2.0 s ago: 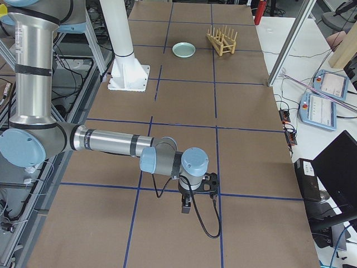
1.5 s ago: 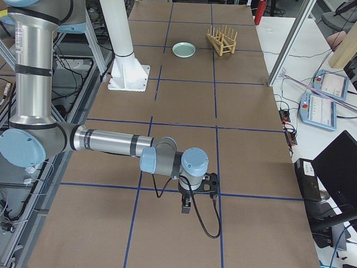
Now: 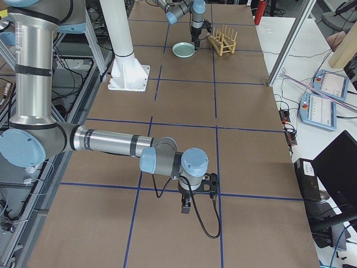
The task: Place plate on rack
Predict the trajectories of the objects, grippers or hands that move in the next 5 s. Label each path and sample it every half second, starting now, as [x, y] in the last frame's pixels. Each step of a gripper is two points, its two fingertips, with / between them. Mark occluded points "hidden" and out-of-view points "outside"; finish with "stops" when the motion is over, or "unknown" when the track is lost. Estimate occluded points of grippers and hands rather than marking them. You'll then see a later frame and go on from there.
pale green plate: [184, 50] [184, 50] [184, 50] [184, 50] [185, 50] [186, 50] [203, 34] [222, 15] [232, 9] [236, 9] [238, 12]
robot's left gripper: [192, 45]/[195, 52] [188, 52]/[190, 60] [187, 53]/[189, 60] [188, 55]/[189, 60] [188, 56]/[189, 61] [187, 59]/[187, 59] [199, 44]/[199, 44] [224, 15]/[224, 15] [236, 3]/[236, 3] [237, 2]/[237, 2] outside

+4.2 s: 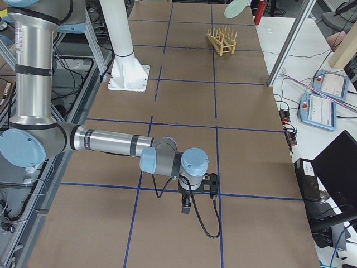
pale green plate: [236, 7] [237, 10] [238, 13] [238, 16] [235, 18] [232, 20] [230, 22] [229, 25] [229, 26] stops
robot's left gripper: [237, 2]/[237, 2] [238, 1]/[238, 1] [239, 2]/[239, 2] [233, 10]/[233, 10] [229, 13]/[229, 13] [228, 14]/[228, 14] [227, 17]/[227, 17] [227, 19]/[227, 19] [227, 22]/[227, 22] stops

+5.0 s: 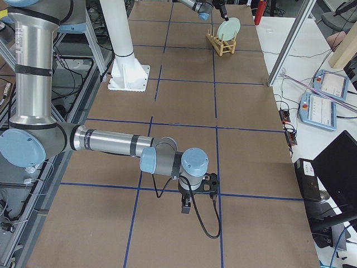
robot's left gripper: [226, 24]/[226, 24] [226, 26]/[226, 21] [225, 24]/[225, 17] [225, 18]/[225, 13] [226, 12]/[226, 13] outside/[224, 4] outside outside outside outside outside

